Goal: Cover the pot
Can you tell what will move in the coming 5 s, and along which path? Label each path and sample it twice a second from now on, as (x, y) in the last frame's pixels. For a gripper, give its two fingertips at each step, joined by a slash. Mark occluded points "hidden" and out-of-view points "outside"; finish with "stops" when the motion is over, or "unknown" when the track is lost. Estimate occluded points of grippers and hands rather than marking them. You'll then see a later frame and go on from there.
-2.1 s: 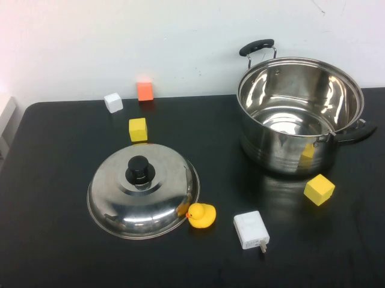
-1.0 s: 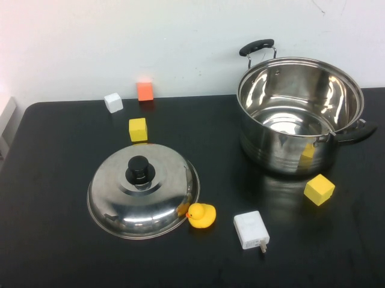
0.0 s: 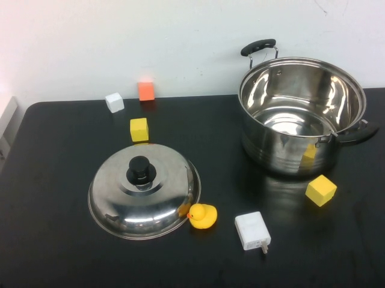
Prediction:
steel pot lid with black knob: (143, 191) (143, 191) (143, 191) (143, 191) (143, 191) (143, 191) (143, 191) (145, 184) (176, 144) (246, 74) (293, 62)
robot's left gripper: outside outside outside outside outside/(10, 88) (108, 143)/(134, 154) (124, 166)/(149, 173) (133, 165)/(149, 170) (127, 110)/(145, 115) (229, 24)/(248, 31) (284, 23)/(302, 29)

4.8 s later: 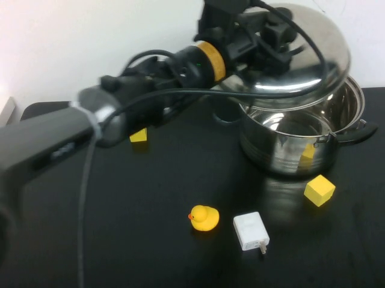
steel pot lid with black knob: (285, 57) (306, 70) (308, 78) (306, 83) (304, 88) (304, 92) (303, 97) stops
robot's left gripper: (270, 20)/(289, 26) (292, 34)/(310, 41) (293, 46)/(309, 53) (287, 42)/(303, 48) (295, 50)/(311, 55) (295, 62)/(310, 68) (301, 73)/(316, 80) (297, 73)/(317, 80) (293, 39)/(323, 49) outside outside

